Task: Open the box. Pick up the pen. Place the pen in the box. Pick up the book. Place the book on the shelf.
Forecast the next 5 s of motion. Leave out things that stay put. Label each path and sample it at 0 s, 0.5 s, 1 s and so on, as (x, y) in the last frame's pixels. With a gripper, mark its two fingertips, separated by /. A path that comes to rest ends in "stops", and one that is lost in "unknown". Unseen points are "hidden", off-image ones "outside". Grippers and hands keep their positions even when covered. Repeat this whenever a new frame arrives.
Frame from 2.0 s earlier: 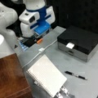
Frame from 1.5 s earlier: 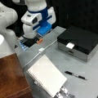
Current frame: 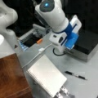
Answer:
gripper: (69, 48)/(77, 38) (71, 51)/(77, 39) (72, 51)/(77, 39) (70, 52)/(74, 40) (67, 52)/(71, 41) (68, 51)/(72, 39) (69, 51)/(72, 39) (70, 51)/(73, 39) (71, 48)/(73, 40) (72, 45)/(73, 43) (72, 44)/(73, 42)

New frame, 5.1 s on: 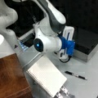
black box lid: (80, 36) (81, 32) (83, 28) (84, 24) (86, 22) (87, 20) (88, 20) (89, 19) (90, 19) stops
gripper: (73, 43)/(73, 42) (74, 37)/(75, 35) (77, 28)/(78, 26) (81, 20)/(81, 19) (83, 17)/(83, 15) (85, 13)/(86, 11) (85, 13)/(86, 7) (85, 15)/(88, 3) (87, 15)/(90, 2) (87, 14)/(90, 1) (82, 12)/outside

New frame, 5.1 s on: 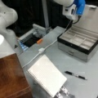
gripper: (80, 13)/outside (72, 16)/(78, 4) (64, 22)/(71, 11) (57, 29)/(66, 20) (55, 33)/(62, 25) (60, 41)/(64, 32) (67, 49)/(66, 41) (73, 56)/(68, 48) (75, 65)/(71, 56) (76, 72)/(72, 62) (75, 76)/(71, 65)

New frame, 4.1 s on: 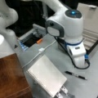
black pen: (76, 75) (76, 75) (76, 75) (76, 75) (76, 76) (75, 76) (75, 75) (74, 71) (73, 67) (73, 58) (73, 48)
gripper: (76, 67)/(71, 57) (76, 73)/(71, 63) (75, 77)/(71, 66) (77, 81)/(73, 70) (78, 81)/(74, 70) (78, 82)/(74, 72) (76, 79)/(75, 76) (75, 76)/(75, 75) (74, 68)/(74, 67) (73, 59)/(73, 57) (74, 50)/(74, 48)

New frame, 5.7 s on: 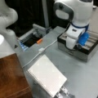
black pen: (75, 41) (77, 37) (77, 36) (78, 37) (79, 38) stops
gripper: (76, 43)/(77, 41) (78, 37)/(79, 36) (78, 36)/(79, 35) (79, 36)/(80, 35) (80, 37)/(81, 36) (80, 38)/(81, 37) (79, 39)/(82, 35) (75, 39)/(82, 32) (70, 37)/(77, 30) (58, 43)/(65, 36) (52, 48)/(57, 42)

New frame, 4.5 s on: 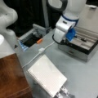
gripper: (58, 43)/(65, 36) (52, 48)/(57, 42) (47, 53)/(51, 49) (45, 55)/(48, 54) (45, 57)/(46, 58) (46, 59)/(46, 60) (46, 59)/(45, 61) (45, 60)/(44, 63) (45, 60)/(44, 62) (44, 60)/(44, 61) (44, 60)/(44, 61)

